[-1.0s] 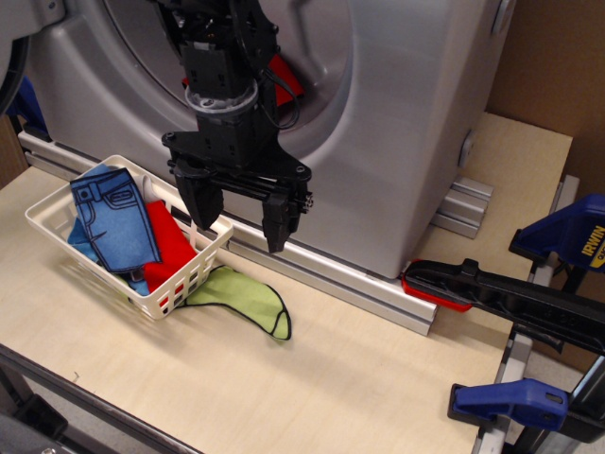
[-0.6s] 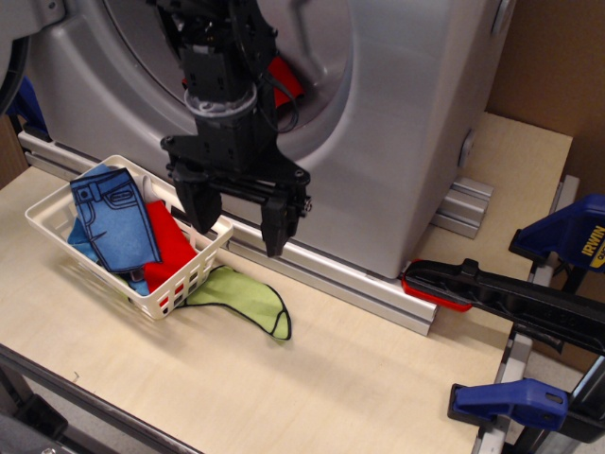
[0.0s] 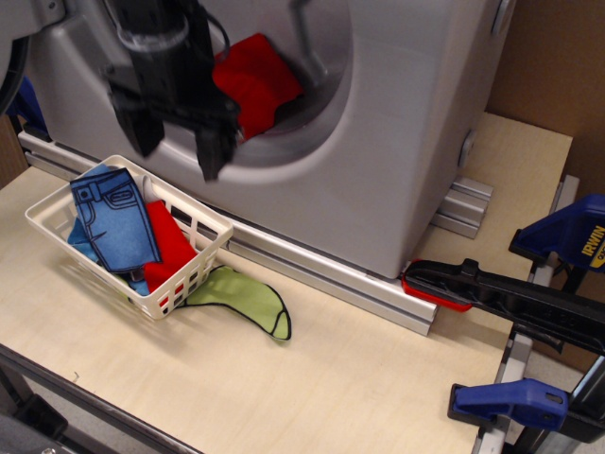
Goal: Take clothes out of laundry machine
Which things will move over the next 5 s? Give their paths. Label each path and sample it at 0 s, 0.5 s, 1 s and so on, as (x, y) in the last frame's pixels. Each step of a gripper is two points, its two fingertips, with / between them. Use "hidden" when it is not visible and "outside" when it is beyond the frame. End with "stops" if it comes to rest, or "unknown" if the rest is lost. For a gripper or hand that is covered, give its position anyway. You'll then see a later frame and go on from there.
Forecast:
red cloth: (246, 91) (246, 91) (245, 92) (240, 86) (242, 81) (219, 110) (159, 163) (130, 219) (128, 240) (126, 236) (125, 231)
black robot gripper: (145, 155)/(211, 180) (160, 104)/(216, 127) (179, 92)/(229, 113) (188, 92)/(229, 109) (216, 105)/(225, 109) (192, 134)/(202, 137) (129, 177)/(138, 180) (116, 231)/(125, 234) (116, 263)/(126, 266) (90, 236)/(131, 241) (63, 210)/(137, 217)

